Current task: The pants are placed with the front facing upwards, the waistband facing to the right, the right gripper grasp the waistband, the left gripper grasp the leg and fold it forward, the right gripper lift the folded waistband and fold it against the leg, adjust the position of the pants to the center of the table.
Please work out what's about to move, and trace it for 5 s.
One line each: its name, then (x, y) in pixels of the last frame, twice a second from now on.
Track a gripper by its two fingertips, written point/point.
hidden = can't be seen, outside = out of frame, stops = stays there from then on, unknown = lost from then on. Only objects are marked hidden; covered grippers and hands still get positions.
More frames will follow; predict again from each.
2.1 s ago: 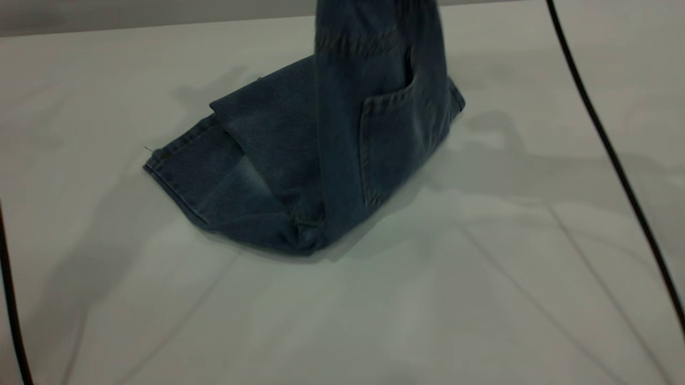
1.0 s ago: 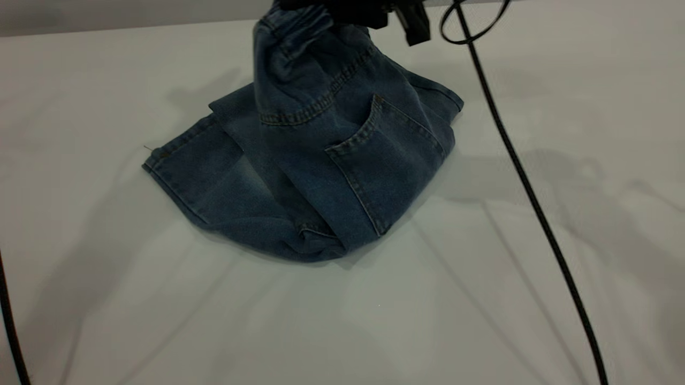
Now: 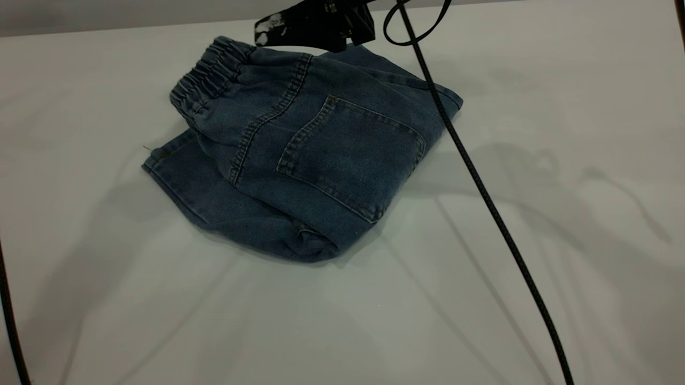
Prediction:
blue denim pants: (303, 149) (303, 149) (303, 149) (303, 149) (304, 148) (302, 149) (302, 150) (302, 150) (303, 151) (305, 159) (311, 175)
robot's right gripper: outside/(241, 44) (159, 3)/(209, 46) (268, 100)/(319, 109) (272, 124)/(318, 118) (273, 128)/(316, 120) (246, 149)/(288, 138) (253, 163)/(291, 143) (260, 162)/(296, 139) (276, 179)/(306, 151) (292, 222)/(320, 195) (306, 242)/(331, 215)

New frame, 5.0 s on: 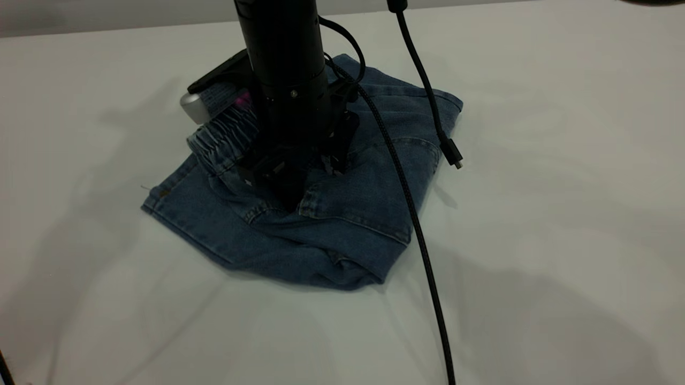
blue denim pants: (311, 175) (311, 178) (311, 179) (311, 179) (311, 179) (316, 184) (322, 190) (341, 207) (377, 214) stops
robot's right gripper: (306, 242)/(331, 215) (287, 183)/(319, 163) (272, 68)/(313, 61) (313, 87)/(356, 86) (261, 123)/(298, 140) (255, 169)/(286, 187) (283, 205)/(317, 215) (323, 245)/(359, 245) (396, 217)/(425, 202) (270, 139)/(306, 132) (211, 173)/(249, 166)

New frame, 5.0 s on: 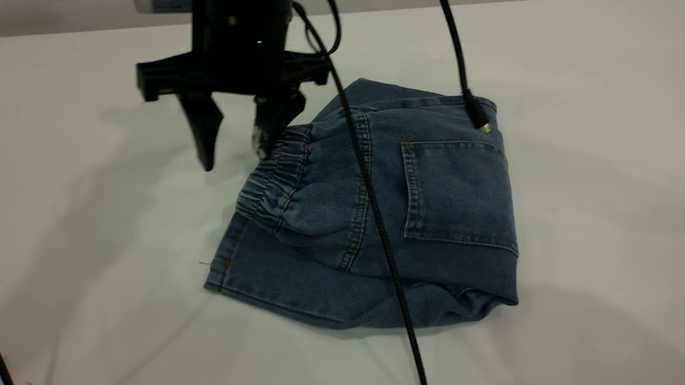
robot's right gripper: (208, 174)/(246, 168) outside outside outside outside outside outside outside outside outside outside

